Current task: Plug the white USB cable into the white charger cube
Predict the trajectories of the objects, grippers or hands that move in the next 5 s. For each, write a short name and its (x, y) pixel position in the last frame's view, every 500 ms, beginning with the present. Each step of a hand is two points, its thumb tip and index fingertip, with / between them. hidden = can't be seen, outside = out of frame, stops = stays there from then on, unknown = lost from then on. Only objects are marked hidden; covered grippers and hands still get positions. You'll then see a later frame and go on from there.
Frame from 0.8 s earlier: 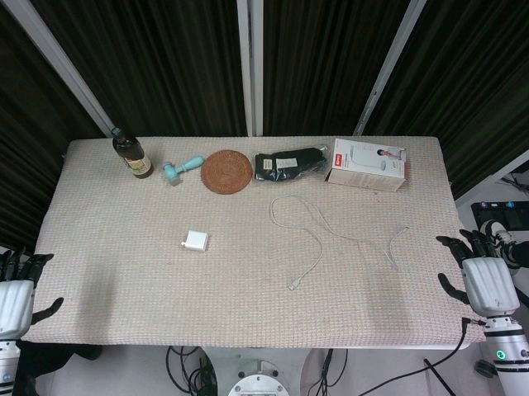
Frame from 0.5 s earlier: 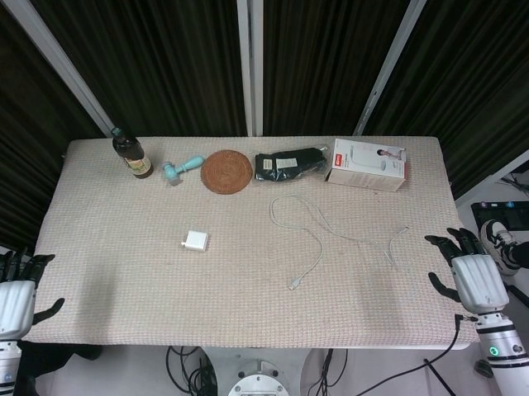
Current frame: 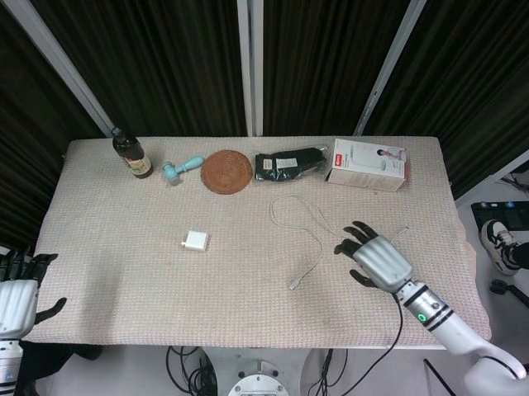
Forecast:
white USB cable: (327, 232) (327, 232) (327, 232) (327, 232) (327, 232) (327, 231) (329, 229) (337, 227) (340, 226) stops
left robot hand: (65, 299)/(57, 256) (64, 302)/(55, 258) (64, 301)/(57, 258) (64, 301)/(57, 258) (64, 302)/(56, 258) (66, 299)/(59, 255) (105, 273)/(112, 231) (164, 256)/(178, 221) (187, 252)/(199, 223) (196, 252)/(203, 227) (198, 251)/(199, 228)
right robot hand: (350, 271)/(336, 252) (298, 282)/(288, 274) (295, 283)/(285, 275) (295, 284)/(285, 276) (295, 284)/(285, 277) (294, 282)/(286, 273) (313, 257)/(307, 249) (336, 235)/(331, 227) (343, 233)/(338, 224) (345, 234)/(341, 225) (348, 234)/(344, 225)

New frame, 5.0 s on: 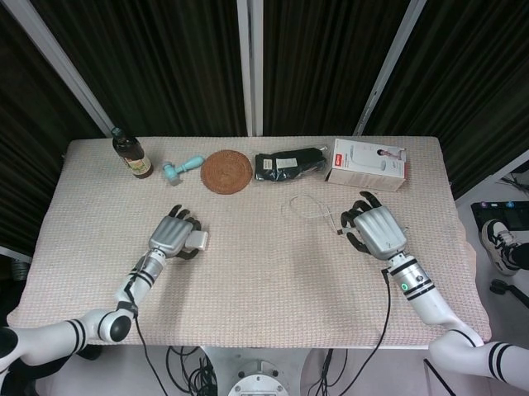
white charger cube: (196, 240) (193, 236) (198, 231) (209, 227) (219, 224) (222, 223) (223, 223) (225, 222) (225, 223) (199, 230) (188, 226)
white USB cable: (341, 226) (338, 227) (329, 225) (321, 222) (316, 220) (315, 220) (315, 220) (314, 220) (313, 222) (309, 225) (307, 227)
left robot hand: (198, 251)/(199, 228) (196, 247)/(197, 224) (202, 241)/(199, 218) (214, 237)/(209, 212) (224, 235)/(219, 210) (227, 234)/(222, 208) (228, 234)/(223, 209) (229, 234)/(225, 207) (229, 234)/(224, 208) (201, 242)/(202, 217) (161, 240)/(167, 203)
right robot hand: (348, 234)/(344, 225) (338, 237)/(334, 229) (291, 230)/(287, 222) (257, 225)/(252, 217) (244, 223)/(240, 215) (242, 223)/(238, 215) (241, 222)/(237, 215) (240, 222)/(237, 215) (244, 229)/(236, 209) (286, 235)/(273, 188) (352, 239)/(346, 183)

